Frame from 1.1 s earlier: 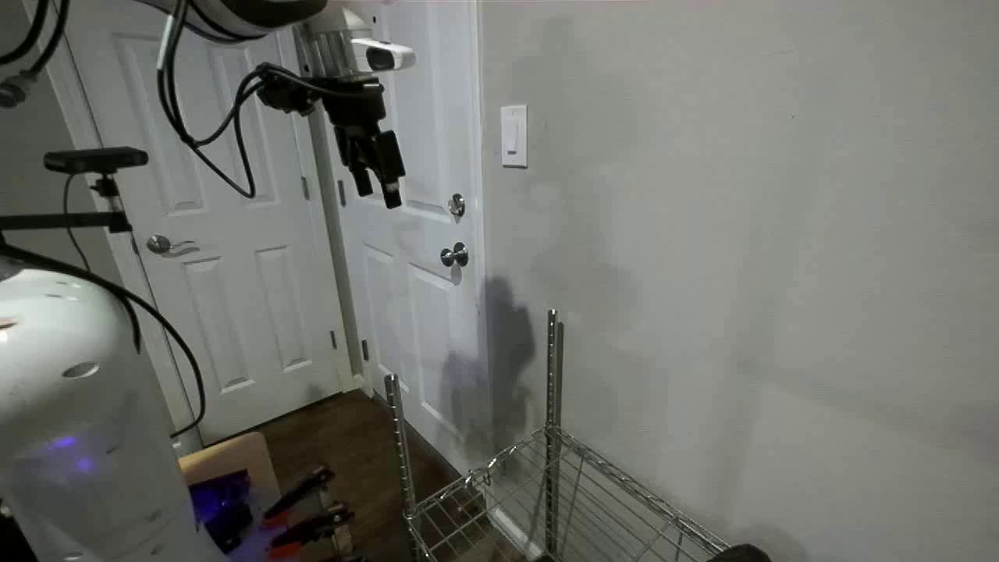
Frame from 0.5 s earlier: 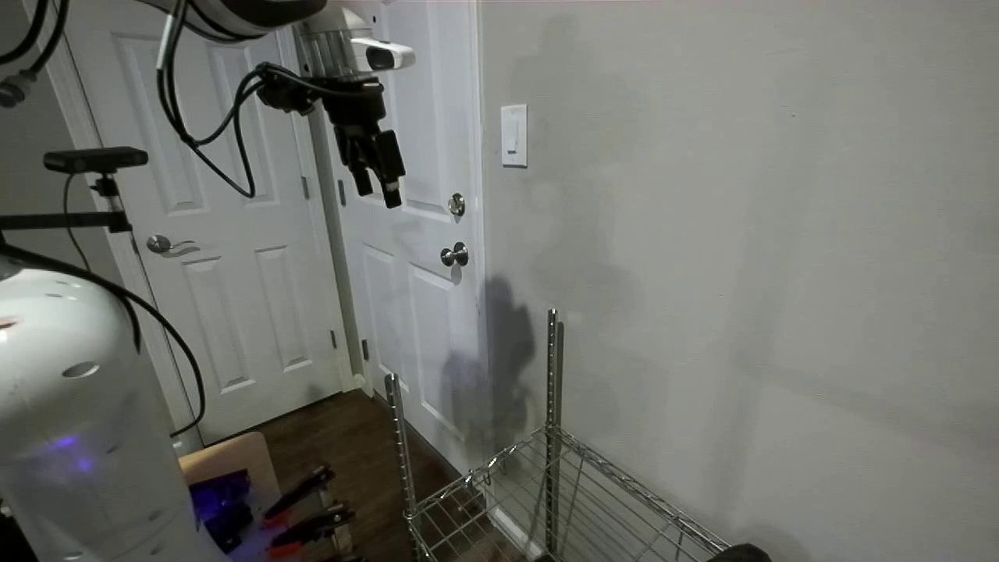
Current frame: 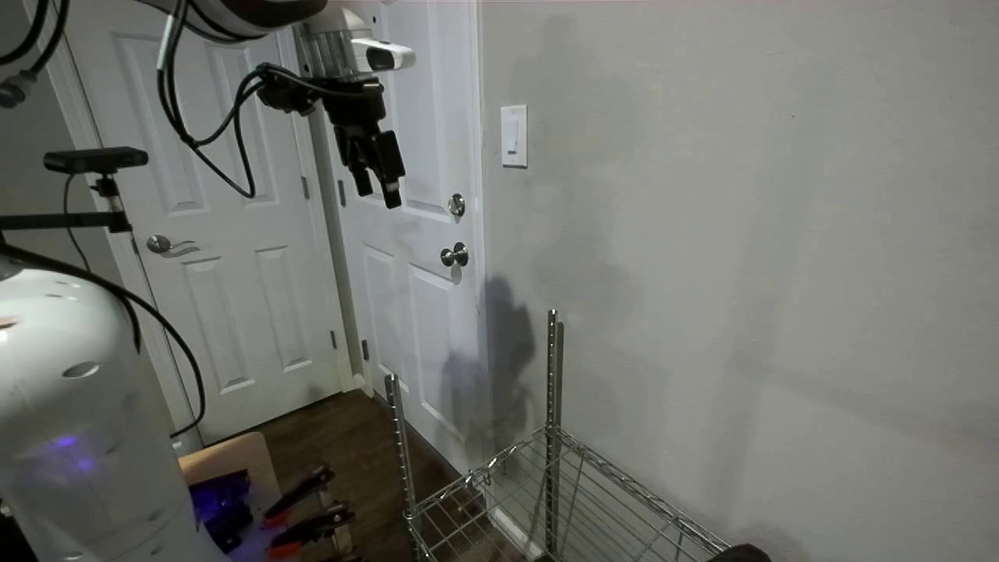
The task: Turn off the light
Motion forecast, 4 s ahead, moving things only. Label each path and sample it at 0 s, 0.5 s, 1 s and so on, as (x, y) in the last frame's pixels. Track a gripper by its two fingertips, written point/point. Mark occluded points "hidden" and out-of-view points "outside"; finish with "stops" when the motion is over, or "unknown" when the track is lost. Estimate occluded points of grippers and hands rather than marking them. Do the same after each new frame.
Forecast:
black robot gripper: (365, 194)/(393, 206) (391, 181)/(421, 191) (417, 169)/(448, 176) (438, 160)/(470, 164) (441, 161)/(470, 164) (450, 162)/(468, 162) (467, 161)/(474, 160) (488, 158)/(491, 156) (502, 152)/(505, 151)

